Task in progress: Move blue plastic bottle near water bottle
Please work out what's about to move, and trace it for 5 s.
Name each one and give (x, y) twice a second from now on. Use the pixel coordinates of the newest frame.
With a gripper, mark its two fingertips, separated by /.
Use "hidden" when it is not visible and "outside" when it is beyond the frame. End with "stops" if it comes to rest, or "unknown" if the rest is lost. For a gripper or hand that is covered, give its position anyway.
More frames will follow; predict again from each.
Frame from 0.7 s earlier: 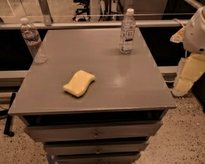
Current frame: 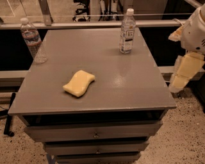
clear plastic bottle with white and blue label: (127, 32) (127, 32) (127, 32) (127, 32) (127, 32) (128, 31) (129, 29) (131, 25) (122, 26) (104, 29) (81, 30)
robot gripper: (173, 90)/(169, 38) (150, 70)/(155, 28) (126, 50)/(141, 18) (123, 43)/(138, 16) (119, 40)/(134, 18) (122, 35)/(131, 21) (124, 29)/(127, 24) (124, 24)/(128, 18) (116, 26)/(120, 21) (98, 31)/(102, 25) (75, 32)/(79, 26)

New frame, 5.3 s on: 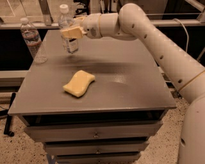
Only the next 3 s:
clear plastic bottle with white and blue label: (68, 30) (57, 35) (51, 40) (51, 41) stops
robot gripper: (61, 33)/(65, 27) (50, 37)/(54, 31) (44, 42)/(48, 35) (44, 44)/(49, 34) (44, 46)/(51, 31) (47, 51)/(56, 26) (51, 50)/(62, 24)

